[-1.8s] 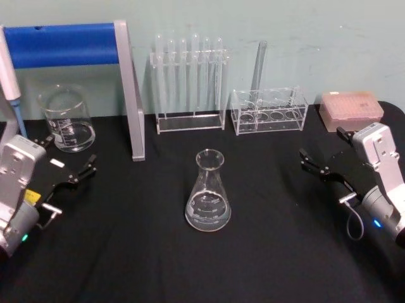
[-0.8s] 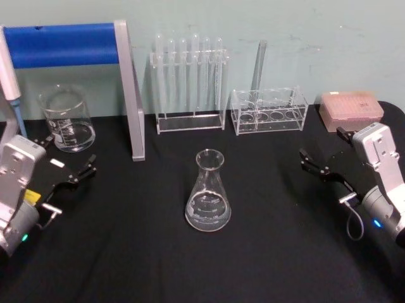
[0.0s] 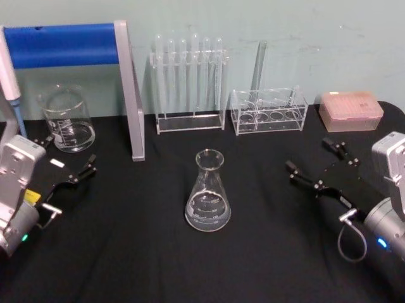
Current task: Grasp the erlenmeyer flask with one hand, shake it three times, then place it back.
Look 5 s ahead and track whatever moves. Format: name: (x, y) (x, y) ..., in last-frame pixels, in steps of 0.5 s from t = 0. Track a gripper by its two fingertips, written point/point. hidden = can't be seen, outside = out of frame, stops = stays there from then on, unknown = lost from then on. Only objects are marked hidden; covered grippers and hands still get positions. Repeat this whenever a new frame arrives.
glass erlenmeyer flask: (208, 194) (208, 194) (208, 194) (208, 194) (208, 194) (208, 194) (208, 194) (209, 194) (211, 190) (217, 172) (223, 145)
robot's right gripper: (290, 163)/(325, 142) (247, 185)/(279, 160) (224, 192)/(253, 166) (208, 190)/(237, 164) (198, 181)/(227, 155) (191, 176)/(220, 151) (191, 175)/(219, 150) (195, 171)/(215, 153) (199, 167)/(211, 156) (207, 146)/(220, 136) (212, 115)/(227, 104)

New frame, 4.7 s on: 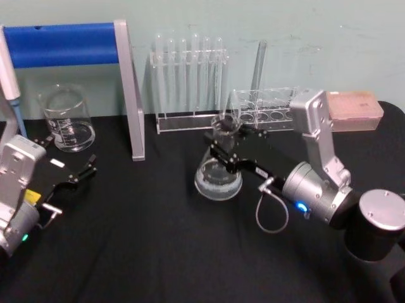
glass erlenmeyer flask: (220, 161) (224, 139) (225, 137) (221, 140) (185, 158) (154, 179) (156, 179) (193, 155) (235, 135) (262, 123) (245, 128)
robot's right gripper: (209, 134)/(223, 123) (214, 109)/(230, 98) (216, 108)/(231, 97) (209, 112)/(225, 101) (170, 132)/(185, 118) (136, 153)/(150, 138) (136, 154)/(151, 138) (181, 123)/(197, 110) (234, 99)/(250, 89) (259, 92)/(276, 85) (240, 97)/(256, 89)

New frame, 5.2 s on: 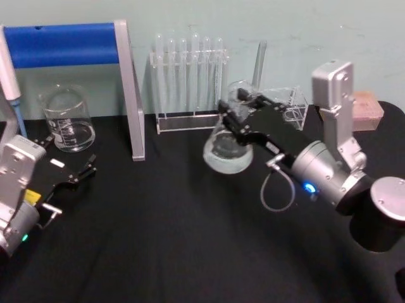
glass erlenmeyer flask: (232, 132) (189, 150) (165, 174) (172, 169) (210, 143) (249, 127) (265, 123) (232, 137) (190, 162) (153, 189) (157, 186)
robot's right gripper: (223, 102)/(240, 93) (177, 121)/(193, 109) (140, 152)/(156, 137) (152, 144)/(167, 130) (199, 112)/(215, 101) (246, 94)/(262, 86) (263, 93)/(281, 85) (225, 106)/(242, 97) (169, 135)/(184, 122) (135, 163)/(150, 147) (138, 160)/(153, 144)

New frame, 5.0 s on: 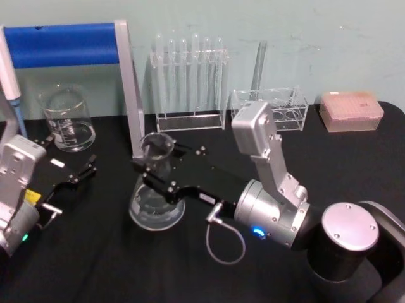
glass erlenmeyer flask: (157, 186) (201, 150) (252, 129) (252, 128) (240, 132) (227, 136) (210, 150) (207, 158) (204, 169) (200, 181) (198, 191)
robot's right gripper: (138, 160)/(153, 144) (189, 122)/(205, 110) (244, 98)/(261, 89) (274, 91)/(292, 84) (249, 95)/(266, 87) (216, 108)/(232, 98) (196, 124)/(211, 112) (195, 130)/(210, 118) (191, 143)/(206, 131) (187, 155)/(201, 143) (184, 166)/(198, 154)

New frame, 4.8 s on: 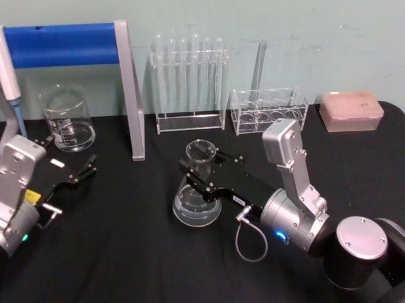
glass erlenmeyer flask: (198, 187) (197, 196) (196, 202) (196, 207) (195, 209) (193, 211) stops
robot's right gripper: (185, 162)/(199, 150) (183, 171)/(197, 159) (182, 178)/(196, 166) (182, 183)/(196, 171) (182, 184)/(196, 172) (177, 187)/(200, 167) (174, 190)/(204, 164) (175, 195)/(204, 167) (193, 209)/(219, 177) (223, 208)/(250, 177) (259, 152)/(295, 134)

